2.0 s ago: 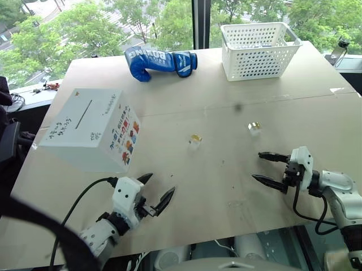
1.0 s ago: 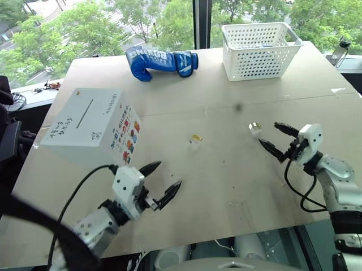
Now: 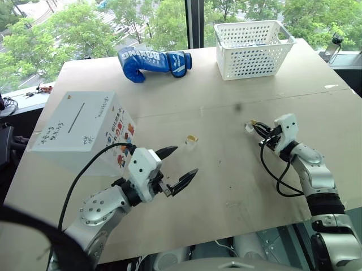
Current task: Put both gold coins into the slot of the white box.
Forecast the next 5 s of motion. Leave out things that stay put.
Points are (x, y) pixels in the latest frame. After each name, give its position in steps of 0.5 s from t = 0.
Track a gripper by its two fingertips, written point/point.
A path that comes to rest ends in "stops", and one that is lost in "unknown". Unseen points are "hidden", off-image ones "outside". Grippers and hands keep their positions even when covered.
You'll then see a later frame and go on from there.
gold coin: (253, 123) (244, 116) (206, 142) (197, 144) (188, 144) (128, 86) hidden hidden hidden hidden hidden
left gripper: (178, 147)/(198, 169) (183, 135)/(203, 147) (195, 130)/(204, 137) (192, 131)/(199, 135) (185, 131)/(189, 132) (125, 70)/(128, 71) (83, 85)/(85, 85) (61, 110)/(64, 110) (63, 109)/(66, 110) (66, 110)/(69, 111) (71, 111)/(74, 112)
right gripper: (252, 125)/(255, 123) (242, 119)/(245, 117) (205, 143)/(207, 141) (205, 152)/(206, 143) (207, 158)/(208, 144) (213, 134)/(215, 111) (195, 107)/(199, 78) (195, 111)/(199, 81) (194, 110)/(200, 81) stops

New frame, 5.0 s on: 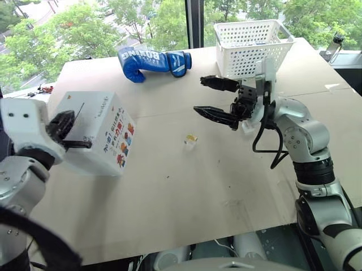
gold coin: (192, 138) (192, 138) (192, 138) (189, 138) (187, 137) (176, 125) (167, 121) (170, 120) hidden hidden hidden
left gripper: (71, 111)/(74, 112) (70, 113)/(79, 114) (67, 91)/(99, 93) (130, 160)/(150, 176) (129, 158)/(150, 174) (140, 135)/(159, 143) (160, 112)/(163, 112) (166, 111)/(169, 112) (131, 107)/(134, 108) (87, 102)/(90, 104) (54, 110)/(58, 111)
right gripper: (193, 107)/(200, 80) (193, 107)/(200, 80) (196, 127)/(200, 98) (180, 143)/(191, 123) (185, 138)/(187, 135) (177, 127)/(179, 124) (167, 123)/(170, 119) (169, 123)/(172, 118) (169, 119)/(171, 105) (169, 112)/(169, 91) (169, 106)/(168, 80)

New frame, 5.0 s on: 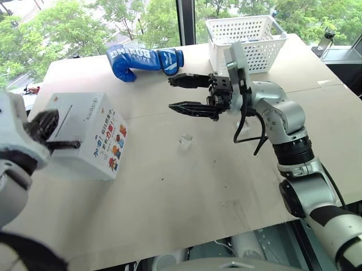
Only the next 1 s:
left gripper: (54, 110)/(58, 111) (57, 119)/(62, 120) (62, 85)/(86, 89)
right gripper: (169, 106)/(168, 80) (169, 105)/(169, 80) (179, 113)/(180, 89)

